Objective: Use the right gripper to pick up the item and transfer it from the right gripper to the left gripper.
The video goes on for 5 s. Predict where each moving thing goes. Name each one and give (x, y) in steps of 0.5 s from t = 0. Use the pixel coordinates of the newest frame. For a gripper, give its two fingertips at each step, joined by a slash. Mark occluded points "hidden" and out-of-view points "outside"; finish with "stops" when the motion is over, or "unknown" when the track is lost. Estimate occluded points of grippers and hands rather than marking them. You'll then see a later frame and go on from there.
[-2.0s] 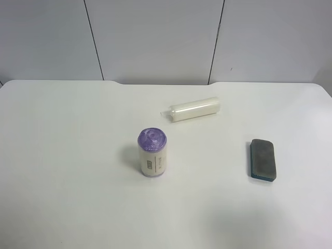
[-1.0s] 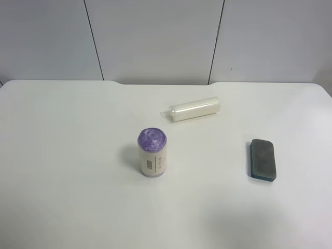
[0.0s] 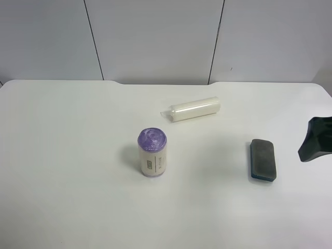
gray and blue board eraser: (263, 160) (263, 160) (263, 160) (263, 160) (263, 160) (263, 160) (265, 160) (267, 159) (272, 147) (270, 136) (251, 140)
right gripper: (302, 161)/(331, 163) (276, 158)/(326, 161) (266, 161)/(313, 165) (256, 164)/(300, 169) (251, 167)/(292, 172) (250, 169)/(290, 173) (255, 170)/(286, 173) (260, 170)/(284, 172) (266, 159)/(290, 161) (264, 150)/(289, 150) (250, 154)/(271, 147)

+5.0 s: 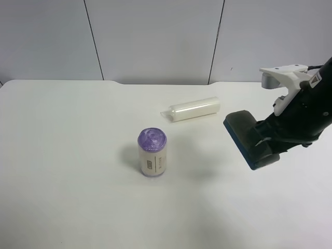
gray and blue board eraser: (251, 140) (219, 154) (199, 153) (183, 128) (161, 123) (144, 120) (129, 116) (114, 111) (110, 108) stops
left gripper: outside outside outside (52, 120)/(12, 139) (93, 92)/(60, 126) (105, 82)/(74, 122) (109, 77)/(79, 121) (113, 72)/(84, 119) (108, 83)/(88, 110) (104, 91)/(90, 106) (104, 92)/(90, 106)
right gripper: (250, 154)/(271, 147) (229, 170)/(247, 157) (209, 174)/(227, 155) (193, 152)/(210, 131) (175, 149)/(191, 124) (159, 147)/(175, 119) (143, 144)/(160, 114) (128, 141)/(146, 109) (124, 137)/(141, 106) (118, 141)/(140, 100) (119, 157)/(144, 99)

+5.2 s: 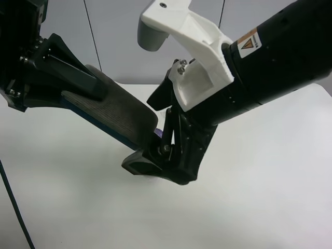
gray and blue board eraser: (109, 108) (109, 108) (109, 108) (109, 108) (109, 108) (110, 104) (111, 100) (109, 97) (103, 94) (98, 92) (93, 105)
left gripper: (104, 92)/(90, 106) (104, 93)/(90, 107) (104, 93)/(90, 107) (104, 93)/(90, 107) (104, 93)/(90, 107) (105, 90)/(91, 104) (106, 86)/(93, 100) (104, 85)/(93, 98) (100, 85)/(91, 96) (96, 85)/(89, 95) (94, 96)/(86, 105)
right gripper: (122, 165)/(147, 102) (215, 189)/(222, 110) (307, 213)/(297, 119) outside outside outside outside outside outside outside outside

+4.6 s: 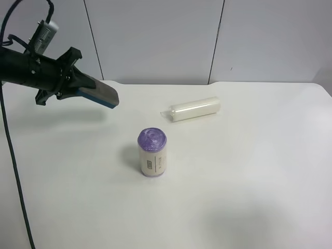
gray and blue board eraser: (97, 92) (92, 106) (87, 121) (87, 127) (89, 130) (91, 133) stops
left gripper: (95, 85)/(89, 94) (94, 98)/(86, 107) (92, 110)/(84, 119) (69, 94)/(60, 105) (39, 68)/(31, 83) (9, 43)/(1, 61) outside outside outside outside outside

